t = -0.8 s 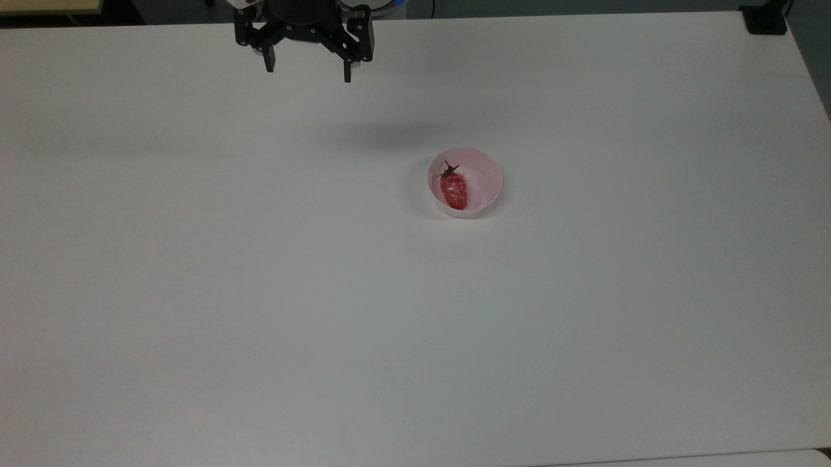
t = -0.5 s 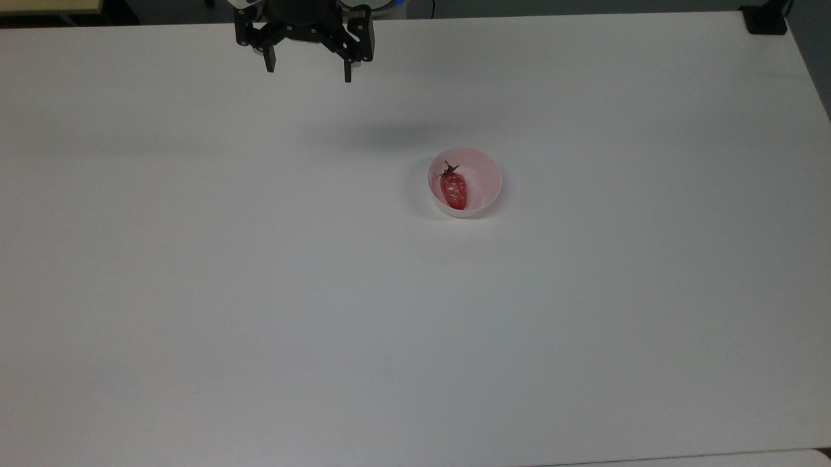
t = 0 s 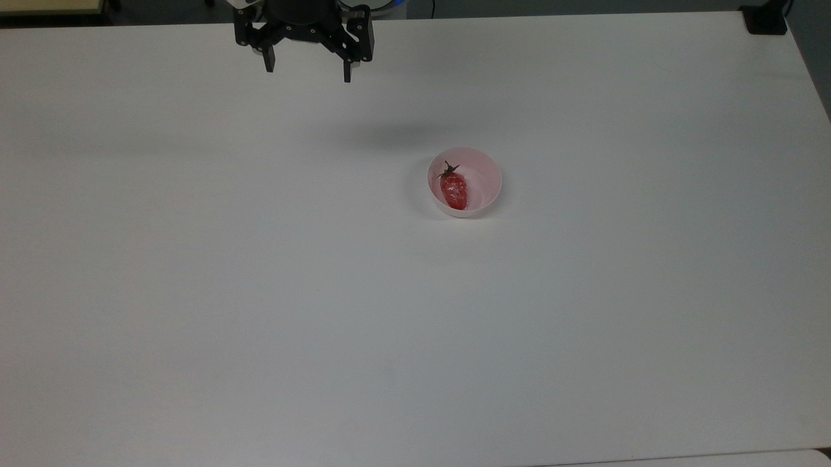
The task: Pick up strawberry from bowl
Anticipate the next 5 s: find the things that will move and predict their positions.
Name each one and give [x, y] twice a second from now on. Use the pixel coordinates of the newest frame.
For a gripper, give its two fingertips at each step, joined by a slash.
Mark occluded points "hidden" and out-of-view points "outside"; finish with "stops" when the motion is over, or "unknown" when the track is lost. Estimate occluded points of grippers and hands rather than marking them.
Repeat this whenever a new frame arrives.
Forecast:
red strawberry: [453, 188] [453, 188] [453, 188] [453, 188] [453, 188] [459, 188] [467, 189] [471, 190] [440, 179] [313, 192] [290, 203]
gripper: [274, 69]/[344, 77] [275, 76]/[344, 84] [343, 111]/[409, 112] [429, 167]/[482, 160] [448, 185]/[488, 172] [452, 196]/[486, 184] [458, 201]/[479, 193] [460, 203]/[480, 195] [435, 188]/[460, 181] [286, 200]/[311, 196] [273, 221]/[313, 214]

